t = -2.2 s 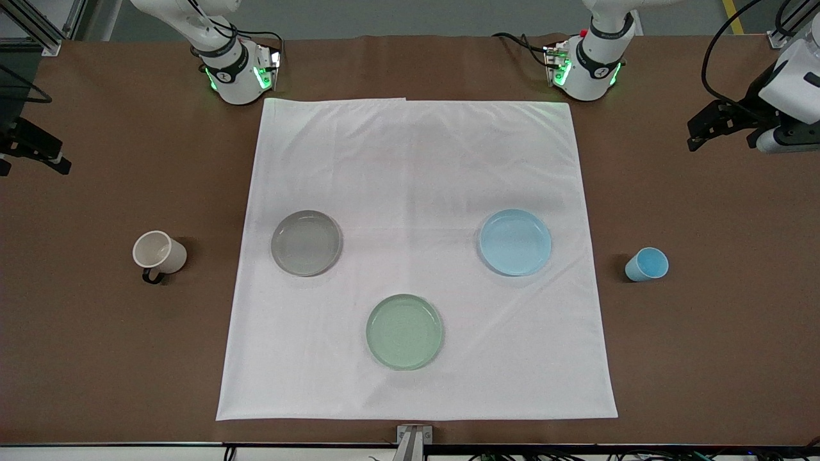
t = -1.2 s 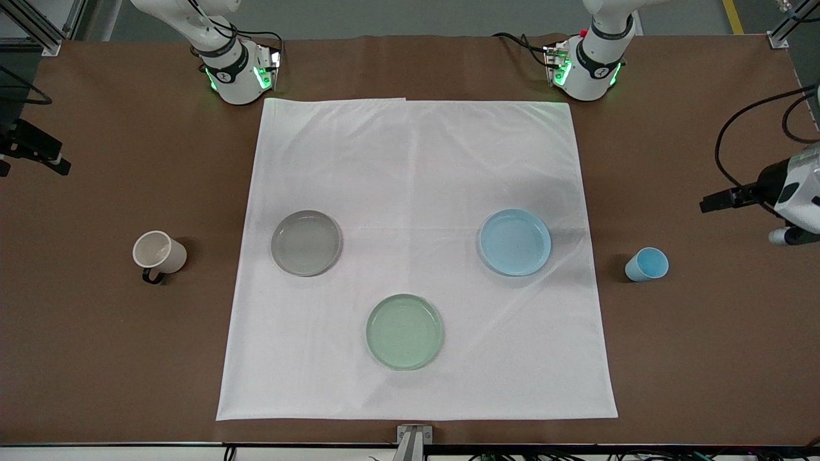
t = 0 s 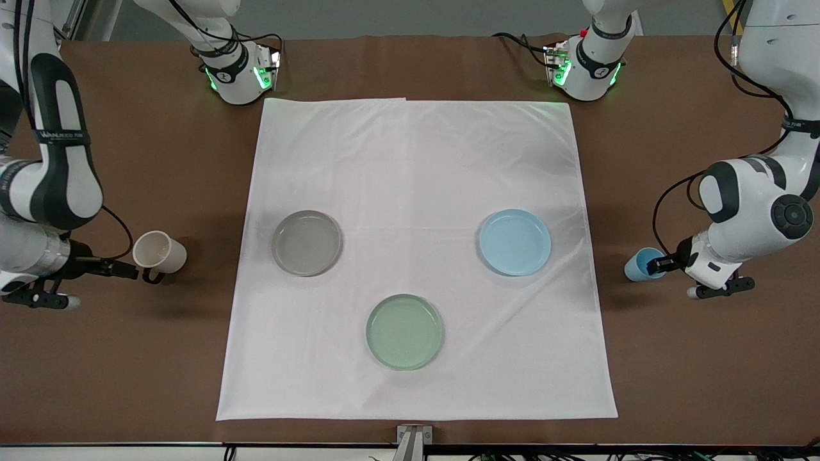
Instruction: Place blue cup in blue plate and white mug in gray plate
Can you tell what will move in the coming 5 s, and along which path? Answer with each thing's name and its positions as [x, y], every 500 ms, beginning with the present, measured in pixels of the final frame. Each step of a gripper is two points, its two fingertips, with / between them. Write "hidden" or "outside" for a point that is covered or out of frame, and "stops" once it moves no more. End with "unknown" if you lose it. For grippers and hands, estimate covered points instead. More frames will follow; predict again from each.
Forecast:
white mug with black handle: [159, 254] [159, 254] [159, 254] [158, 254] [168, 251] [213, 241] [258, 231] [280, 230] [289, 234] [298, 238] [301, 239]
blue cup: [646, 265] [641, 265] [644, 262] [645, 262] [645, 262] [643, 263] [641, 265] [618, 254] [583, 238] [548, 221] [531, 211]
robot's left gripper: [649, 272]/[668, 268] [653, 271]/[663, 269] [658, 268]/[669, 266] [658, 267]/[670, 266] [658, 267]/[671, 265] [657, 267]/[671, 265] [655, 270]/[672, 268] [651, 269]/[656, 269] [644, 256]/[645, 256] [564, 224]/[565, 223] [546, 205]/[547, 205]
robot's right gripper: [97, 270]/[134, 275] [128, 266]/[160, 270] [132, 273]/[158, 277] [141, 274]/[154, 277] [144, 276]/[151, 277] [155, 268]/[163, 268] [243, 255]/[251, 254] [294, 261]/[301, 260] [294, 263]/[301, 262] [275, 251]/[305, 252] [174, 186]/[217, 191]

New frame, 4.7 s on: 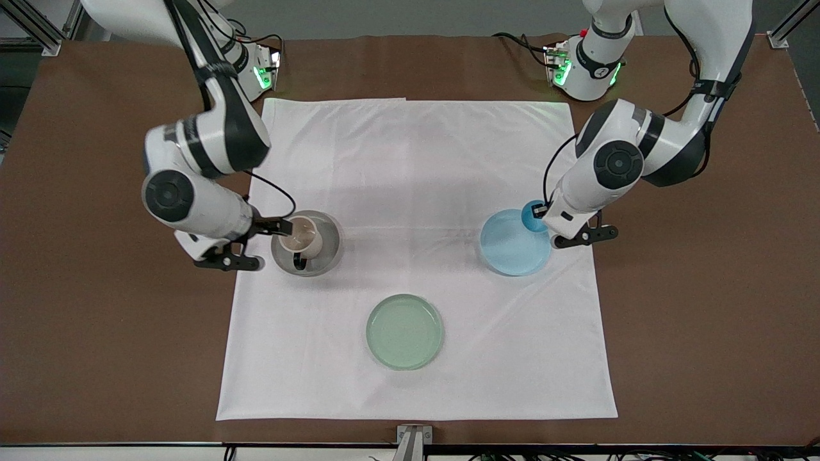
blue cup: [536, 215] [528, 209] [516, 224] [518, 233] stops
robot's left gripper: [550, 215]/[551, 215] [542, 206]/[543, 206] [526, 223]/[527, 223] [528, 233]/[529, 233] [534, 240]/[552, 236] [600, 252]/[646, 242] [697, 212]/[755, 206] [707, 168]/[767, 166] [691, 149]/[746, 148] [677, 141]/[732, 141] [679, 138]/[734, 138]
robot's right gripper: [246, 229]/[284, 231] [137, 176]/[179, 180] [86, 177]/[128, 180] [39, 180]/[88, 183] [1, 188]/[56, 191] outside/[54, 193] stops

